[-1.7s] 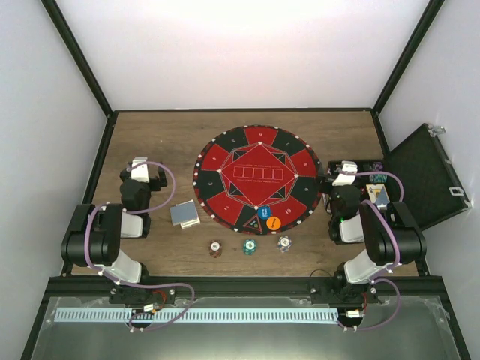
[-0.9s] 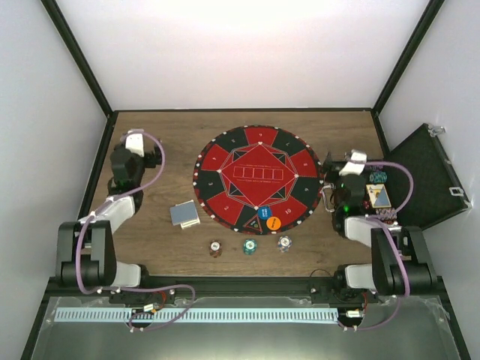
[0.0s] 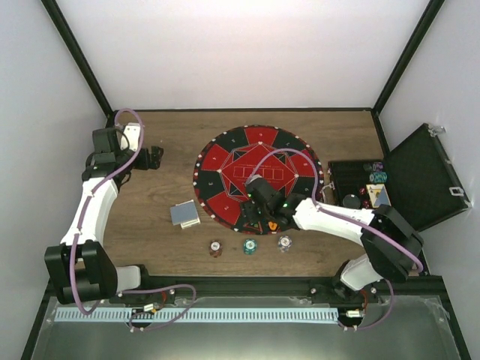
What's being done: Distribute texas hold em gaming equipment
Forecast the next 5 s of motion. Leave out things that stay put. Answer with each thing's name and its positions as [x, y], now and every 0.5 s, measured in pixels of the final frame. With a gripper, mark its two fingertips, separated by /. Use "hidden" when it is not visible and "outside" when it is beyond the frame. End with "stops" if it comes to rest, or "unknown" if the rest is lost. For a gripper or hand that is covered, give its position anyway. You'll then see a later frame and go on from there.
black triangular all-in marker: [253, 224] [253, 224] [253, 224] hidden hidden hidden hidden [206, 185] stops
robot's left gripper: [136, 147]/[162, 150] [137, 149]/[163, 152] [137, 145]/[163, 148] [137, 144]/[163, 147] [138, 146]/[164, 149] [138, 150]/[163, 153] [134, 155]/[160, 157] [133, 155]/[159, 163] [135, 156]/[160, 164] [135, 156]/[160, 163] [134, 153]/[159, 158]
robot's right gripper: [241, 208]/[260, 202] [250, 225]/[265, 220] [255, 230]/[267, 226] [253, 230]/[261, 227] [242, 221]/[247, 218] [217, 200]/[222, 197] [215, 199]/[229, 192] [254, 219]/[273, 213] [258, 216]/[273, 212] [258, 206]/[268, 203] [257, 166]/[265, 164]

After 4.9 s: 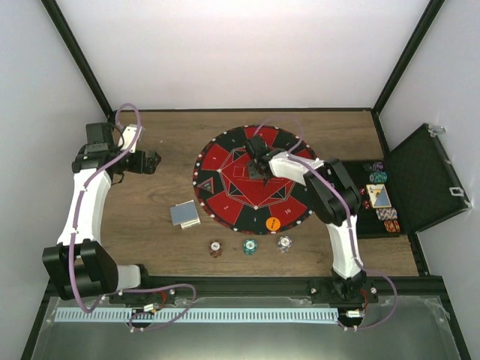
robot's right gripper: [256, 170]/[264, 169] [251, 149]/[259, 147] [247, 177]/[262, 172] [259, 217]/[271, 213] [263, 229]/[273, 225] [267, 222]/[276, 220] [277, 215]/[285, 213] [218, 215]/[240, 205] [202, 243]/[221, 231] [204, 247]/[220, 235] [207, 247]/[220, 237]

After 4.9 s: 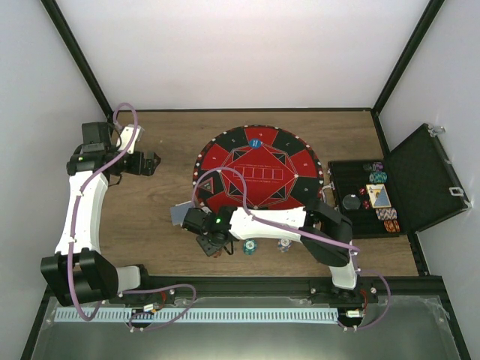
robot's right gripper: [206, 246]/[220, 237] [208, 247]/[219, 239] [209, 250]/[223, 239] [211, 249]/[221, 241] [212, 252]/[224, 242] [212, 250]/[222, 242] [209, 248]/[220, 240] [211, 203]/[222, 197] [224, 191]/[234, 186] [216, 195]/[226, 190] [213, 197]/[229, 188]

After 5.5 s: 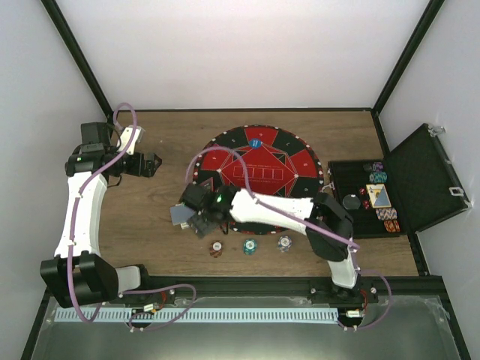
red and black poker chip: [215, 248] hidden hidden hidden hidden hidden [219, 232] [219, 232] [219, 232] [219, 232] hidden
robot's right gripper: [197, 226]/[217, 210] [208, 252]/[226, 237] [207, 251]/[221, 240] [209, 251]/[220, 241] [210, 250]/[219, 242] [210, 234]/[221, 227] [237, 159]/[248, 156] [257, 158]/[267, 156] [257, 152]/[268, 150] [246, 153]/[267, 149] [203, 243]/[224, 228]

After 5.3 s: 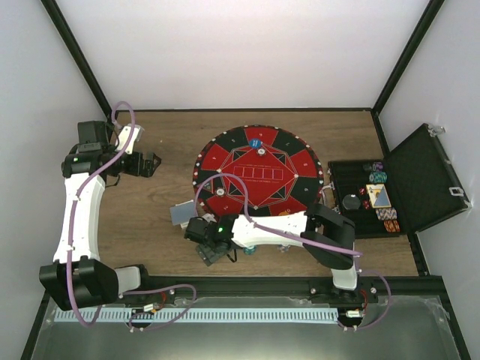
robot's right gripper: [206, 255]/[226, 241] [207, 256]/[223, 245] [209, 254]/[220, 246] [210, 253]/[220, 246] [223, 228]/[234, 222] [267, 210]/[279, 208] [268, 208]/[279, 205] [262, 206]/[282, 201] [233, 233]/[255, 222] [239, 246]/[257, 237] [243, 246]/[254, 240]

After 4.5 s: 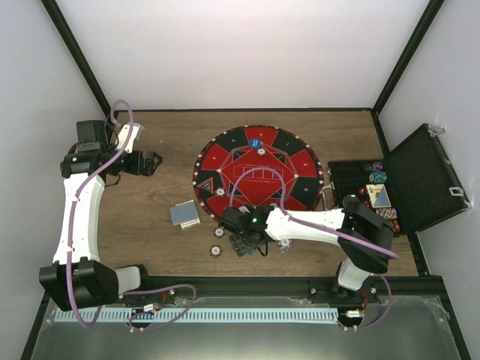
robot's right gripper: [239, 246]/[257, 236] [243, 246]/[254, 240] [243, 247]/[256, 240] [243, 246]/[256, 239] [244, 246]/[255, 240] [244, 246]/[255, 240] [225, 227]/[237, 220] [214, 196]/[224, 190] [216, 171]/[227, 167] [215, 177]/[225, 173] [213, 171]/[229, 164]

